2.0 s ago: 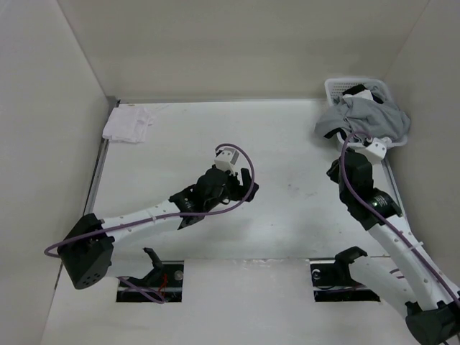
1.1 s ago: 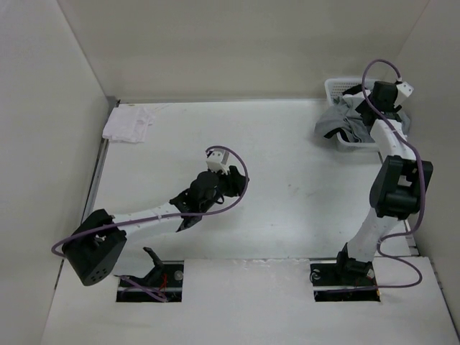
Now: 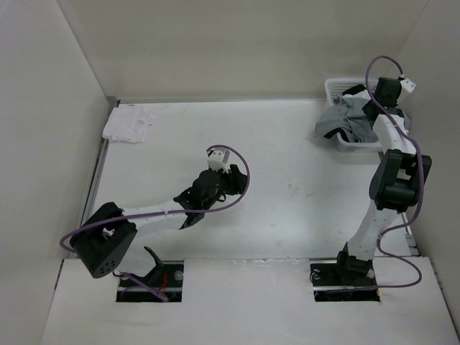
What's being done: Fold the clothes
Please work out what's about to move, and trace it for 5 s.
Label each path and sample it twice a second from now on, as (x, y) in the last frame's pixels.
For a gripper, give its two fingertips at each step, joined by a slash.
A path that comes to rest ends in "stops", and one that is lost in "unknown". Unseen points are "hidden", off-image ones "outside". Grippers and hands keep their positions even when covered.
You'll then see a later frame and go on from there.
grey tank top: (362, 119) (348, 96) (260, 179) (254, 175) (254, 175) (253, 174) (254, 171) (264, 160) (266, 157) (239, 102) (194, 158)
robot's left gripper: (237, 174)/(248, 176) (229, 168)/(240, 169) (195, 154)/(207, 152) (219, 184)/(226, 184) (237, 190)/(245, 191) (247, 206)/(255, 207) (244, 201)/(246, 201) (228, 161)/(230, 161) (212, 142)/(214, 141) (191, 84)/(192, 83) (172, 70)/(173, 68)
robot's right gripper: (374, 110)/(374, 110) (358, 68)/(358, 68) (271, 99)/(271, 99) (269, 136)/(269, 136) (277, 191)/(285, 194) (269, 201)/(276, 204) (273, 184)/(273, 184) (309, 103)/(309, 103) (307, 64)/(307, 64) (293, 106)/(293, 106) (268, 178)/(268, 178)

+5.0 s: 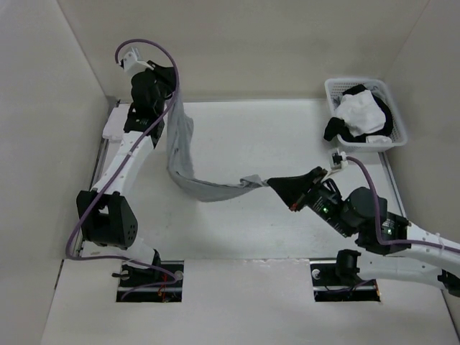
grey tank top: (193, 160) (214, 160) (214, 158) (214, 158) (214, 158) (214, 159) (222, 165) (211, 197) (193, 214) (184, 211) (191, 202)
robot's left gripper: (172, 69)/(173, 68) (213, 86)/(217, 85) (195, 128)/(204, 125) (166, 173)/(173, 165) (177, 169)/(178, 167) (178, 179)/(179, 178) (182, 165)/(183, 163) (172, 153)/(173, 152) (185, 169)/(187, 168) (177, 165)/(179, 164) (173, 173)/(176, 171)
robot's right gripper: (268, 178)/(268, 178) (282, 193)/(286, 196) (255, 187)/(257, 187) (188, 160)/(197, 158) (188, 164)/(195, 163) (197, 168)/(197, 168) (220, 150)/(220, 150) (283, 119)/(283, 119) (233, 165)/(239, 165) (207, 192)/(220, 194) (209, 169)/(209, 169)

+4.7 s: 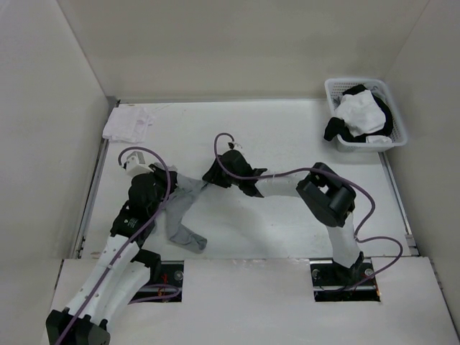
grey tank top: (180, 210) (202, 195) (225, 180) (240, 156) (250, 154) (254, 173) (247, 174) (243, 172) (241, 171) (240, 172) (252, 176)
robot's left gripper: (172, 173)/(175, 172) (179, 157)/(181, 156) (169, 147)/(171, 146) (166, 148)/(168, 147) (160, 148)/(162, 148) (188, 149)/(190, 149) (183, 157)/(186, 156) (183, 159)/(185, 157) (185, 158)/(187, 157) (185, 158)/(187, 156) (178, 100)/(180, 98)
robot's right gripper: (204, 178)/(209, 179) (229, 127)/(229, 127) (275, 126)/(275, 126) (288, 97)/(288, 97) (309, 90)/(309, 90) (275, 93)/(275, 93) (270, 144)/(270, 144) (279, 201)/(284, 203) (276, 206)/(281, 207) (279, 205)/(279, 205) (294, 104)/(294, 104)

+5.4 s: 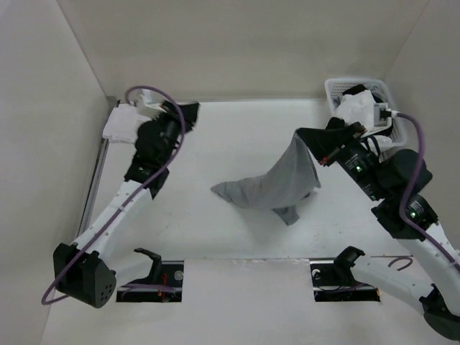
grey tank top: (279, 183) (276, 184) (274, 185) (232, 153) (211, 158) (220, 162) stops
robot's left gripper: (195, 105)/(198, 103) (209, 190)/(219, 186) (217, 183)/(218, 182) (194, 88)/(195, 87) (189, 80)/(191, 79) (211, 125)/(218, 123) (203, 170)/(212, 168) (196, 175)/(206, 172) (197, 165)/(205, 162) (195, 162)/(205, 158) (200, 155)/(201, 154)
robot's right gripper: (298, 127)/(298, 127) (293, 124)/(293, 124) (294, 124)/(294, 124) (286, 140)/(286, 140) (268, 172)/(268, 172) (285, 165)/(285, 165) (286, 164)/(286, 164) (282, 166)/(282, 166) (282, 168)/(282, 168) (280, 170)/(280, 170) (277, 172)/(277, 172)

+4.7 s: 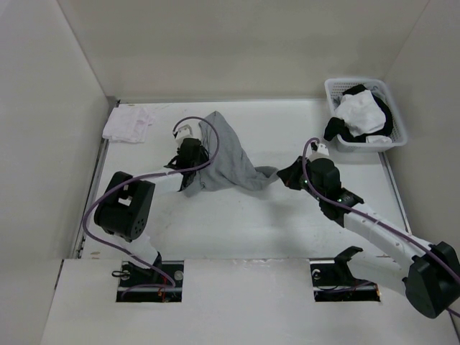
grey tank top: (222, 160) (219, 158) (229, 171) (212, 188) (211, 187) (212, 186) (212, 186) (212, 186) (216, 182) (256, 152) (243, 143)
robot's left gripper: (200, 158)/(206, 156) (197, 138)/(199, 137) (150, 90)/(151, 88) (175, 137)/(180, 133) (195, 180)/(197, 179) (198, 216)/(205, 215) (195, 216)/(202, 215) (198, 215)/(203, 214) (204, 192)/(206, 192) (143, 90)/(144, 89) (144, 70)/(146, 69)
robot's right gripper: (278, 172)/(278, 172) (279, 159)/(279, 159) (313, 147)/(313, 147) (285, 176)/(285, 176) (299, 156)/(299, 156) (301, 156)/(301, 156) (301, 156)/(301, 156) (300, 156)/(300, 156) (302, 154)/(302, 154) (375, 109)/(375, 109) (332, 50)/(332, 50)

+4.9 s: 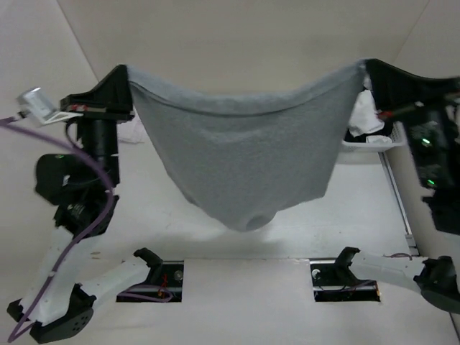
grey tank top: (246, 147) (229, 123) (230, 91) (230, 141) (228, 168) (228, 154) (229, 144) (229, 144) (229, 144) (229, 144) (229, 151)
robot's left gripper: (124, 64)/(126, 63) (155, 69)/(156, 68) (137, 41)/(138, 40) (164, 159)/(166, 159) (159, 199)/(160, 198) (165, 138)/(166, 137) (171, 105)/(174, 101) (174, 154)/(179, 148) (171, 175)/(176, 167) (172, 171)/(173, 170) (172, 170)/(172, 169)
robot's right gripper: (369, 55)/(369, 55) (284, 43)/(284, 43) (314, 26)/(314, 26) (290, 175)/(290, 175) (280, 232)/(280, 232) (294, 146)/(294, 146) (281, 96)/(285, 99) (285, 141)/(285, 141) (290, 171)/(295, 175) (282, 174)/(289, 180) (280, 173)/(280, 173)

